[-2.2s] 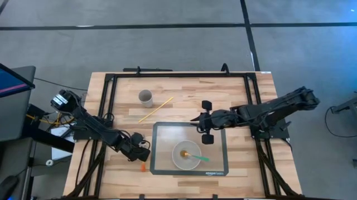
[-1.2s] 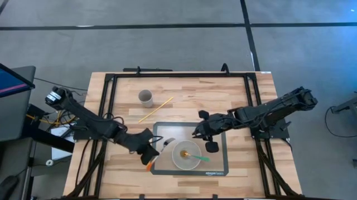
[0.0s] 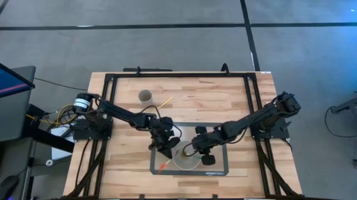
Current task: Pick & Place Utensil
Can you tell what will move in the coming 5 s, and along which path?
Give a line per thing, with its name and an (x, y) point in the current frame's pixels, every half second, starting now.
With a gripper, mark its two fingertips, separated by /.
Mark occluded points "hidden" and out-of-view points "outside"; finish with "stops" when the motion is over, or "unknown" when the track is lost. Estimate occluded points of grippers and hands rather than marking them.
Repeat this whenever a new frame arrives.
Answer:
robot's left gripper: (171, 159)/(171, 159) (173, 153)/(173, 153) (169, 154)/(170, 154) (169, 154)/(171, 154) (174, 152)/(175, 152) (172, 140)/(172, 141) (165, 127)/(165, 128) (160, 107)/(160, 109) (146, 98)/(147, 99) (146, 101)/(148, 105) (146, 100)/(147, 102)
robot's right gripper: (195, 152)/(194, 150) (194, 153)/(194, 151) (194, 153)/(193, 151) (194, 153)/(193, 151) (194, 153)/(193, 151) (192, 154)/(191, 151) (190, 149)/(190, 147) (194, 127)/(194, 125) (193, 115)/(192, 113) stops

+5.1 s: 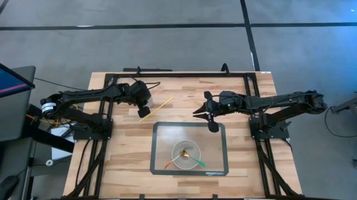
gray cup: (146, 99) (157, 119) (159, 124) (161, 129) stops
yellow straw: (156, 109) (156, 109) (156, 109) (156, 109) (156, 109) (156, 109) (156, 109) (156, 109) (160, 110) (167, 110) (173, 111)
robot's left gripper: (147, 102)/(148, 102) (155, 121)/(155, 121) (158, 134)/(158, 134) (162, 134)/(162, 136) (159, 129)/(159, 132) (148, 119)/(149, 123) (141, 119)/(142, 121) (140, 121)/(141, 123) (142, 122)/(142, 122) (150, 120)/(150, 120) (152, 121)/(152, 121)

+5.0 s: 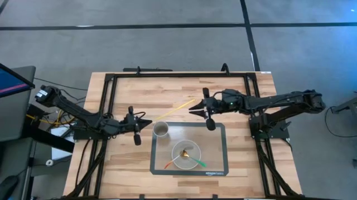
yellow straw: (173, 111) (173, 113) (174, 114) (174, 114) (175, 114) (176, 118) (178, 124) (175, 125) (172, 125) stops
robot's right gripper: (190, 113)/(189, 111) (180, 111)/(180, 109) (179, 113)/(179, 110) (180, 113)/(179, 111) (180, 112)/(179, 112) (180, 113)/(180, 112) (181, 120)/(181, 120) (179, 114)/(179, 114) (179, 117)/(179, 115) (178, 117)/(178, 114) (186, 111)/(186, 109)

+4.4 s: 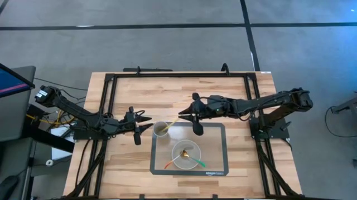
robot's left gripper: (152, 119)/(153, 124) (152, 118)/(153, 123) (138, 107)/(139, 112) (138, 110)/(139, 115) (138, 103)/(139, 108) (139, 102)/(140, 107) (140, 103)/(141, 108) (133, 98)/(135, 103) (133, 98)/(135, 103) (139, 106)/(140, 111) (138, 103)/(139, 108)
robot's right gripper: (178, 117)/(178, 115) (181, 113)/(181, 110) (204, 114)/(204, 111) (216, 106)/(216, 104) (228, 101)/(228, 99) (229, 102)/(230, 99) (228, 103)/(229, 100) (227, 102)/(228, 100) (225, 102)/(226, 100) stops

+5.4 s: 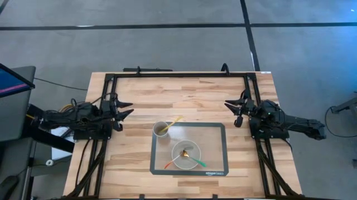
robot's left gripper: (134, 105)/(134, 110) (137, 108)/(138, 113) (138, 109)/(139, 114) (141, 111)/(141, 116) stops

